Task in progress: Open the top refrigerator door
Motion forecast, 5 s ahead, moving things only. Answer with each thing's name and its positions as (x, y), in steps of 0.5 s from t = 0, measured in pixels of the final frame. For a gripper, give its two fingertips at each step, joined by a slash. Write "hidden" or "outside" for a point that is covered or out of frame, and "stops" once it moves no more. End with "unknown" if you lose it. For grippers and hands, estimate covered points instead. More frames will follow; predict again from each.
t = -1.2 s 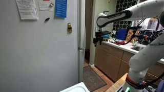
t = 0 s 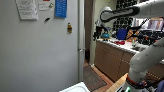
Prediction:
gripper: (98, 39)/(94, 41) (95, 36)/(93, 38) (94, 36)/(93, 37) (91, 34)/(91, 36) (87, 32)/(88, 34) (85, 32)/(87, 34) (83, 32)/(85, 34) (82, 33)/(83, 34) (82, 33)/(83, 34) (83, 33)/(83, 34) (90, 33)/(90, 33)

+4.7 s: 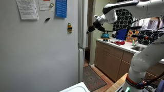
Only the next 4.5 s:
white top refrigerator door: (83, 24) (85, 23) stops
gripper: (85, 33)/(86, 34) (91, 32)/(92, 33) (92, 29)/(93, 30) (92, 27)/(94, 29) (93, 27)/(95, 29) (96, 26)/(97, 29) (100, 26)/(100, 28) (107, 27)/(107, 28) (108, 28)/(108, 28) (109, 29)/(110, 29)

